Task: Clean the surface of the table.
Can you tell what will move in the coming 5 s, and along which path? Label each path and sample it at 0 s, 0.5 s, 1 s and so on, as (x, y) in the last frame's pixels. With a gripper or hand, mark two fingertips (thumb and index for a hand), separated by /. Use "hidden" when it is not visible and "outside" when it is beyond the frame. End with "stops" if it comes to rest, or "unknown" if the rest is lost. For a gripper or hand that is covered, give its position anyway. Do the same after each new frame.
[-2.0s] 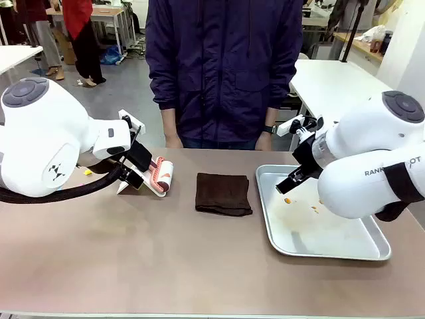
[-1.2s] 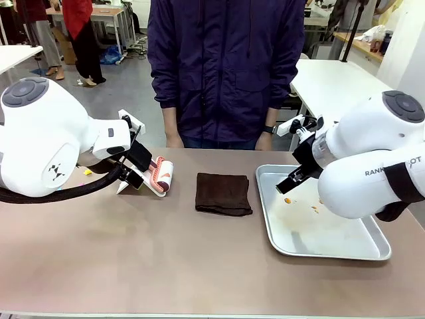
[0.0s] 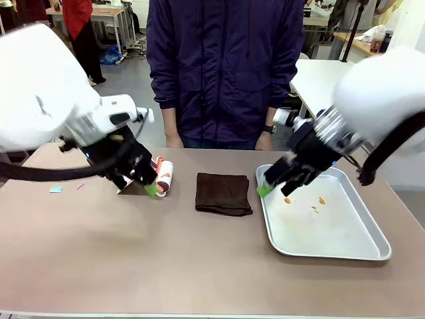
robot's left gripper: (154, 196)/(126, 189) (114, 125)/(92, 139) outside outside outside outside (73, 76)/(54, 103) (113, 111)/(90, 130) (129, 128)/(105, 143) (130, 132)/(107, 147) (139, 143)/(115, 157)
robot's right gripper: (283, 194)/(261, 193) (331, 150)/(323, 127) outside outside outside outside (371, 148)/(359, 126) (297, 162)/(274, 149) (271, 182)/(246, 168) (271, 184)/(246, 170) (262, 180)/(235, 172)

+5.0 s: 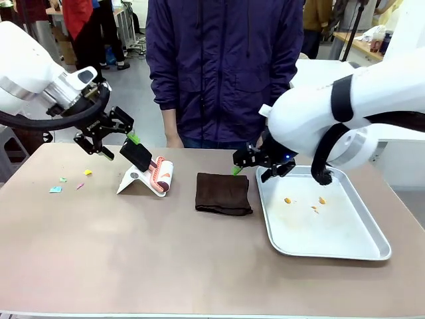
pink lint roller with black handle: (150, 165) (150, 165) (150, 165) (150, 165) (150, 165) (150, 165) (151, 165) (153, 159) (161, 134) (104, 128) (47, 123)
dark brown cloth: (223, 194) (223, 194) (223, 194) (223, 194) (223, 194) (223, 194) (222, 194) (219, 190) (210, 169) (253, 163) (297, 157)
robot's left gripper: (139, 143)/(115, 157) (134, 147)/(111, 162) (140, 142)/(119, 158) (141, 144)/(120, 159) (139, 151)/(131, 157) (138, 153)/(136, 154) (139, 152)/(134, 155) (140, 149)/(136, 151) (146, 124)/(141, 129) (110, 93)/(109, 100) (6, 96)/(8, 105)
robot's right gripper: (262, 180)/(235, 172) (250, 184)/(223, 179) (248, 189)/(221, 185) (247, 190)/(221, 184) (243, 193)/(226, 189) (242, 194)/(228, 191) (235, 193)/(233, 193) (233, 193)/(230, 192) (211, 155)/(209, 154) (234, 138)/(234, 136) (295, 147)/(296, 144)

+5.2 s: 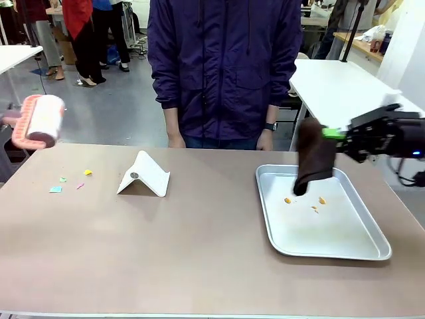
pink lint roller with black handle: (24, 120) (1, 167) stops
dark brown cloth: (314, 154) (395, 167) (401, 177) (401, 177) (401, 177) (401, 177) (400, 177) (395, 180) (377, 186) (359, 191) (344, 199)
hand on the right: (256, 152)/(262, 160) (254, 152)/(260, 159) (253, 152)/(258, 159) (253, 152)/(258, 160) (260, 140)/(273, 151) (267, 128)/(288, 142) (272, 120)/(297, 136) (271, 120)/(296, 136) (270, 121)/(295, 137) (268, 122)/(293, 138) (267, 123)/(291, 140)
robot's right gripper: (328, 136)/(329, 134) (404, 148)/(406, 145) (416, 161)/(418, 159) (416, 161)/(418, 158) (416, 161)/(418, 158) (416, 161)/(418, 158) (416, 161)/(418, 158) (404, 165)/(406, 162) (363, 172)/(363, 170) (350, 177)/(349, 176) (349, 183)/(348, 182)

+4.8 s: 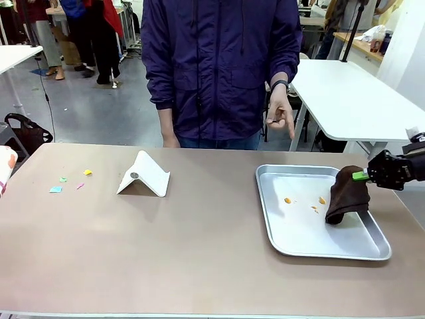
dark brown cloth: (348, 195) (338, 202) (331, 204) (327, 203) (318, 205) (301, 209) (300, 209) (303, 209) (324, 205) (328, 201) (328, 180)
hand on the left: (180, 154)/(173, 162) (174, 154)/(168, 162) (168, 155)/(163, 163) (166, 157)/(161, 165) (164, 163)/(158, 171) (161, 162)/(156, 170) (170, 159)/(165, 167) (182, 156)/(176, 164) (185, 154)/(179, 162) stops
hand on the right: (268, 122)/(292, 139) (265, 125)/(289, 142) (259, 133)/(280, 147) (252, 152)/(257, 159) (253, 156)/(257, 162) (253, 153)/(257, 160) (255, 153)/(260, 160) (257, 154)/(262, 161) (263, 155)/(268, 163) stops
robot's right gripper: (354, 180)/(353, 178) (340, 189)/(339, 187) (327, 196)/(325, 195) (320, 198)/(318, 197) (306, 200)/(305, 199) (285, 206)/(284, 206) (283, 208)/(282, 208) (293, 205)/(291, 205) (320, 198)/(318, 198) (325, 189)/(323, 187) (335, 164)/(336, 163)

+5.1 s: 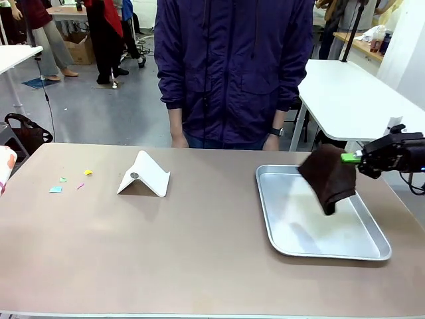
pink lint roller with black handle: (1, 169) (1, 169) (1, 169) (1, 169) (1, 169) (1, 169) (1, 168) (4, 165) (11, 169) (21, 178) (32, 178)
dark brown cloth: (329, 175) (367, 165) (377, 170) (375, 170) stops
robot's left gripper: outside outside outside outside outside outside outside outside outside outside (5, 171)/outside
robot's right gripper: (342, 160)/(343, 158) (378, 148)/(380, 146) (387, 152)/(389, 149) stops

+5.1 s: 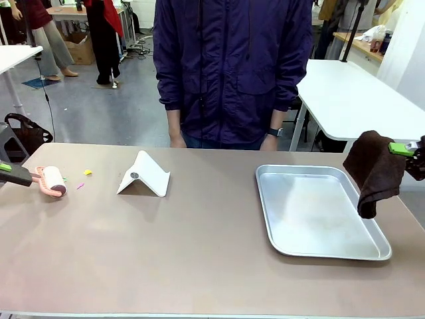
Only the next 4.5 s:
pink lint roller with black handle: (34, 177) (52, 172) (69, 167) (77, 164) (60, 153) (26, 150) (3, 141) stops
blue paper scrap: hidden hidden (87, 163) hidden hidden hidden (27, 157) (3, 154) stops
green paper scrap: (63, 179) hidden hidden hidden (97, 152) (51, 141) (24, 134) (2, 128) stops
hand on the right: (260, 156)/(265, 163) (260, 156)/(265, 163) (260, 156)/(265, 164) (259, 157)/(264, 164) (260, 159)/(265, 167) (262, 160)/(266, 168) (261, 159)/(266, 167) (257, 157)/(262, 165) (253, 154)/(258, 162) (251, 152)/(256, 160)
robot's left gripper: (8, 171)/(3, 178) (31, 165)/(26, 171) (52, 160)/(47, 166) (62, 156)/(57, 161) (43, 145)/(40, 151) outside outside outside stops

